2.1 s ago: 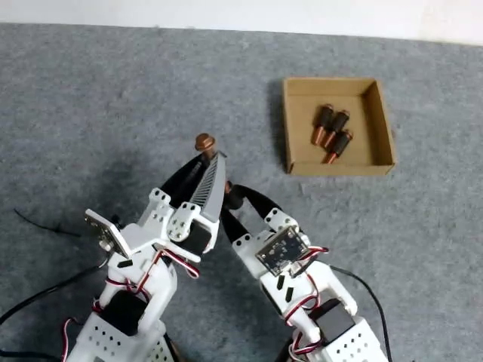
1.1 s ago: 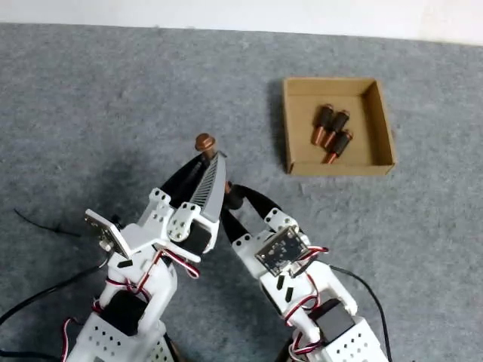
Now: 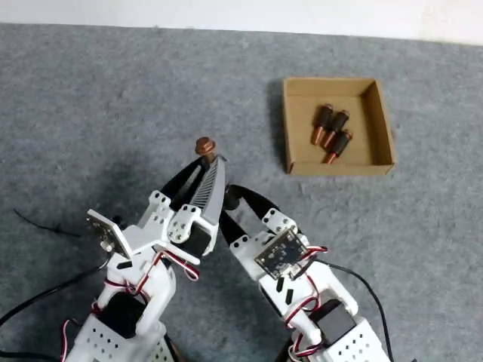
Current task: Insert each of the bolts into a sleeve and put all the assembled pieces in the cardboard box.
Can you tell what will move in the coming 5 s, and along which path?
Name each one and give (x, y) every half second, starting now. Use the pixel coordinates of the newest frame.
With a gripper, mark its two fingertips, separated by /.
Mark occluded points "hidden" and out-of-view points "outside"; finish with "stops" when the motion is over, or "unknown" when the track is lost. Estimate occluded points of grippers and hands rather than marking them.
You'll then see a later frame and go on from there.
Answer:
copper bolt: (214, 165) (226, 183) (240, 184) (253, 185) (266, 179) (278, 169) (286, 165) (298, 164) (297, 156) (307, 135) (328, 130)
black sleeve: (229, 197) (237, 192) (245, 189) (254, 185) (265, 178) (277, 168) (286, 166) (298, 166) (297, 157) (308, 132) (328, 124)
left gripper: (206, 157)/(220, 156) (217, 175)/(235, 173) (216, 172)/(246, 178) (215, 170)/(256, 184) (197, 160)/(231, 170) (186, 155)/(196, 156) (187, 156)/(190, 157) (191, 161)/(194, 161) (180, 162)/(184, 163) (175, 170)/(180, 172) (175, 170)/(180, 172)
right gripper: (219, 201)/(232, 187) (228, 197)/(244, 185) (236, 193)/(253, 181) (245, 189)/(261, 177) (256, 180)/(274, 170) (267, 168)/(287, 160) (276, 163)/(296, 158) (287, 163)/(309, 160) (288, 156)/(308, 154) (298, 133)/(318, 133) (318, 127)/(338, 129)

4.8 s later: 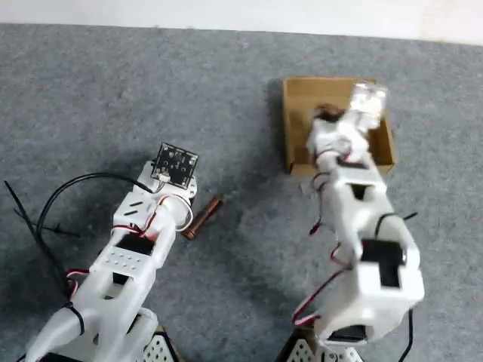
copper bolt: (327, 128) (330, 133) (331, 137) stops
black sleeve: (328, 124) hidden hidden hidden (329, 141) stops
left gripper: (175, 170)/(180, 172) (175, 170)/(180, 172) (175, 170)/(180, 172) (175, 170)/(180, 172) (166, 168)/(171, 169) (144, 163)/(149, 164) (108, 146)/(114, 145) (89, 143)/(95, 141) (80, 143)/(86, 141) stops
right gripper: (318, 124)/(337, 127) (320, 130)/(339, 133) (321, 132)/(341, 136) (320, 129)/(344, 135) (276, 138)/(300, 137) (247, 150)/(270, 147) (209, 184)/(229, 175) (171, 199)/(193, 190) (149, 207)/(173, 198) (150, 208)/(174, 200) (151, 211)/(176, 206)

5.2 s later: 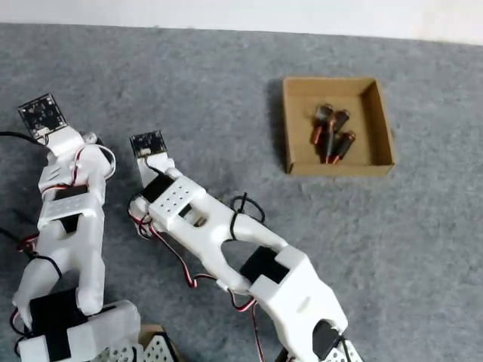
left gripper: (78, 143)/(85, 141) (78, 143)/(85, 141) (78, 143)/(85, 141) (78, 143)/(85, 141) (78, 143)/(85, 141) (78, 143)/(85, 141) (85, 143)/(91, 140) (93, 141)/(99, 140) (105, 140)/(111, 140) (131, 154)/(137, 154) (156, 169)/(162, 170)
right gripper: (152, 216)/(177, 210) (154, 216)/(175, 207) (154, 214)/(173, 209) (158, 206)/(176, 201) (165, 203)/(183, 198) (187, 168)/(206, 165) (226, 134)/(245, 133) (261, 119)/(282, 121) (296, 110)/(318, 112) (313, 127)/(334, 131) (306, 160)/(329, 162)

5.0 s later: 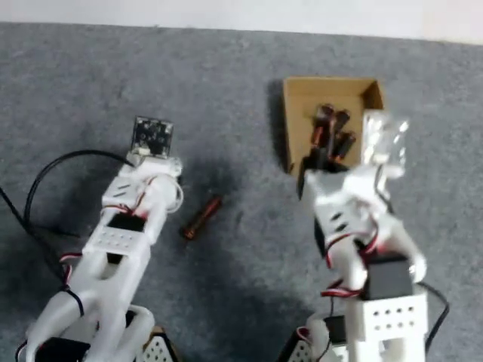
copper bolt: (202, 218) (202, 218) (202, 218) (202, 218) (202, 218) (202, 218) (202, 218) (204, 218) (203, 219) (198, 213) (191, 203)
black sleeve: (318, 159) (319, 188) (320, 188) (324, 187) (324, 186) (327, 187) (330, 188) stops
left gripper: (156, 169)/(162, 170) (171, 180)/(177, 182) (176, 185)/(183, 187) (181, 189)/(192, 194) (186, 192)/(205, 202) (186, 201)/(208, 215) (187, 211)/(211, 227) (191, 213)/(211, 229) (194, 214)/(207, 227) (190, 209)/(198, 220) (182, 198)/(187, 211)
right gripper: (306, 160)/(329, 162) (308, 187)/(330, 191) (310, 186)/(331, 190) (313, 185)/(334, 189) (313, 184)/(334, 189) (316, 185)/(337, 190) (319, 186)/(340, 191) stops

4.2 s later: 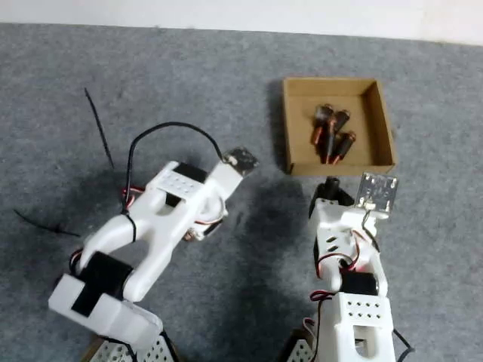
copper bolt: (202, 219) (195, 209) (188, 199) (180, 189) (180, 199) (180, 199) (180, 199) (180, 198) (180, 193) (180, 185) (180, 179)
black sleeve: (331, 189) (331, 188) (331, 188) (331, 188) (331, 188) (331, 188) (331, 188) (331, 188) (329, 188) (324, 188) (321, 189)
left gripper: (195, 216)/(205, 226) (187, 205)/(194, 216) (179, 194)/(182, 207) (171, 183)/(171, 197) (166, 186)/(177, 197) (156, 177)/(183, 177) (163, 198)/(186, 189) (167, 214)/(187, 203) (168, 212)/(187, 198) (164, 194)/(186, 178) (165, 186)/(185, 168)
right gripper: (321, 186)/(341, 191) (320, 186)/(341, 190) (320, 186)/(341, 190) (319, 186)/(341, 189) (319, 186)/(341, 189) (319, 186)/(341, 189) (319, 186)/(341, 189) (319, 186)/(341, 189) (317, 186)/(339, 189) (313, 186)/(335, 189) (310, 186)/(333, 189)

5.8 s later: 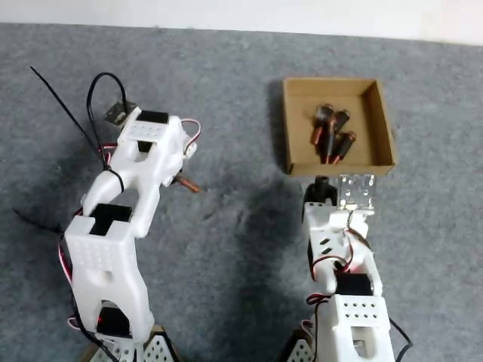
copper bolt: (178, 178) (171, 175) (179, 182) (178, 171) (176, 161) (190, 159) (222, 169) (217, 163) (223, 167) (227, 171) (225, 172)
black sleeve: (321, 189) (321, 189) (321, 189) (310, 189) (291, 192) (271, 191) (258, 184) (255, 189) (250, 193) (245, 196) (244, 196)
left gripper: (171, 183)/(180, 174) (164, 180)/(173, 171) (172, 182)/(182, 175) (172, 170)/(183, 163) (170, 160)/(183, 153) (182, 157)/(197, 150) (212, 166)/(229, 162) (207, 161)/(225, 155) (212, 165)/(230, 160) (216, 168)/(233, 163) (214, 168)/(231, 164)
right gripper: (310, 186)/(333, 189) (310, 186)/(333, 189) (310, 186)/(333, 189) (299, 187)/(321, 189) (282, 191)/(302, 190) (261, 191)/(281, 187) (248, 186)/(267, 177) (244, 189)/(263, 181) (239, 195)/(257, 184) (234, 199)/(252, 186) (233, 199)/(251, 187)

